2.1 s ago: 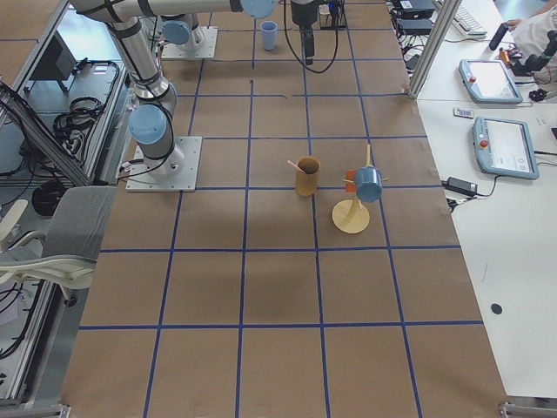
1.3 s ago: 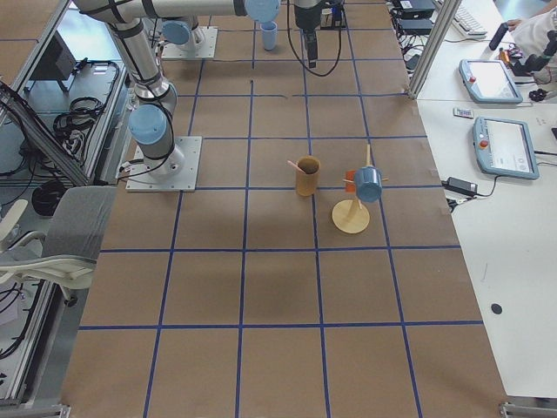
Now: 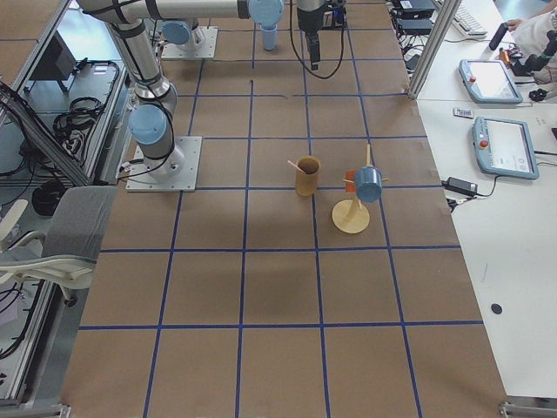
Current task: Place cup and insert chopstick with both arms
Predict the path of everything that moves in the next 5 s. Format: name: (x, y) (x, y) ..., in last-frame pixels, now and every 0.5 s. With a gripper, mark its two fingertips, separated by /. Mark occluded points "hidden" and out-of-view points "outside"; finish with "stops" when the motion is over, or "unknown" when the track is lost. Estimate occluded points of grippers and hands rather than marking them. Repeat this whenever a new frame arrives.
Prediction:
light blue cup: (269, 36) (269, 36) hidden hidden hidden (289, 32) (296, 42) (308, 59) (320, 76) (324, 82) (325, 84)
robot's left gripper: outside outside (282, 3)/(283, 14) (271, 24)/(271, 34) (268, 33)/(267, 37) (279, 29)/(279, 30) (302, 35)/(302, 35) (323, 56)/(323, 56) (324, 74)/(325, 75) (324, 73)/(325, 79) (335, 44)/(338, 53)
robot's right gripper: (312, 52)/(315, 69) (312, 53)/(315, 71) (311, 68)/(314, 86) (300, 95)/(306, 114) (293, 126)/(298, 147) (290, 147)/(297, 168) (287, 159)/(295, 178) (287, 163)/(292, 176) (287, 165)/(291, 174) (289, 168)/(290, 171) (292, 167)/(293, 169)

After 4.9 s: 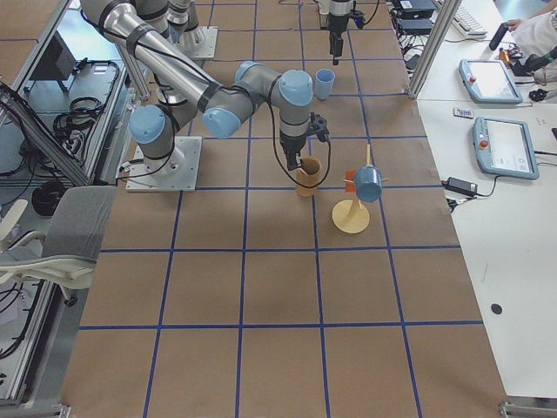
pink chopstick: (303, 171) (309, 165) (315, 159) (314, 119) (313, 78) (314, 55) (319, 54) (320, 55) (318, 59) (319, 66) (318, 69)
robot's left gripper: (331, 55)/(335, 65) (329, 12)/(332, 20) outside/(305, 8) outside outside stops
robot's right gripper: (291, 168)/(292, 170) (296, 159)/(297, 161) (297, 137)/(298, 140) (296, 88)/(296, 90) (292, 47)/(292, 48) (304, 39)/(304, 41) (310, 38)/(311, 39) (307, 41)/(308, 42) (306, 46)/(306, 48) (308, 52)/(308, 53) (307, 54)/(308, 56)

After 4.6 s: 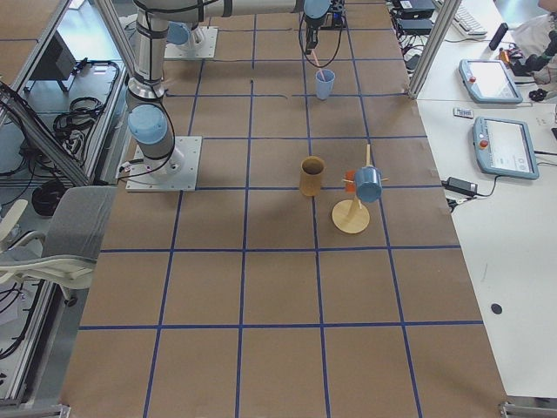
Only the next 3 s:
robot's right gripper: (307, 52)/(308, 54) (308, 53)/(308, 57) (311, 49)/(313, 59) (328, 51)/(332, 63) (316, 59)/(323, 76) (309, 57)/(317, 74) (312, 52)/(319, 70)

